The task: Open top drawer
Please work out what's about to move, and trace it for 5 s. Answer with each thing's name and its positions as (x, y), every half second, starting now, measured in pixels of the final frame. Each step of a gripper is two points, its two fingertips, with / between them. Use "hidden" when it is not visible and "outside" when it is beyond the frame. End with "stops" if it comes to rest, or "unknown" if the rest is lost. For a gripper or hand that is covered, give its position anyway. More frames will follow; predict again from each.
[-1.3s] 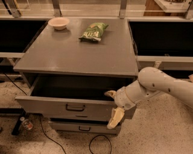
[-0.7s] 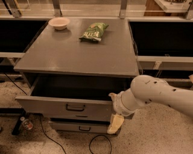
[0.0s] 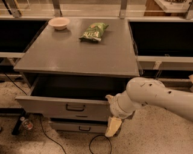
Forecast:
gray drawer with black handle: (76, 97) (76, 97) (76, 97) (76, 97) (75, 98) (75, 99) (74, 101) (73, 103) (73, 104) (73, 105) (72, 106)
white gripper with tan fingers: (106, 96)/(107, 136) (105, 97)/(106, 136) (103, 98)/(105, 139) (102, 99)/(107, 142) (102, 102)/(109, 146) (102, 105)/(112, 148) (104, 109)/(117, 151) (106, 113)/(123, 153) (109, 115)/(127, 153) (111, 117)/(130, 153) (112, 118)/(131, 153)

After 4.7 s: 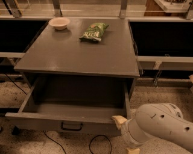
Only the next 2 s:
gray drawer with black handle: (72, 106) (72, 106) (72, 107) (71, 109) (71, 112)
white gripper with tan fingers: (112, 117)/(130, 153) (112, 118)/(131, 153) (114, 120)/(133, 153) (116, 124)/(137, 153) (119, 129)/(140, 153)

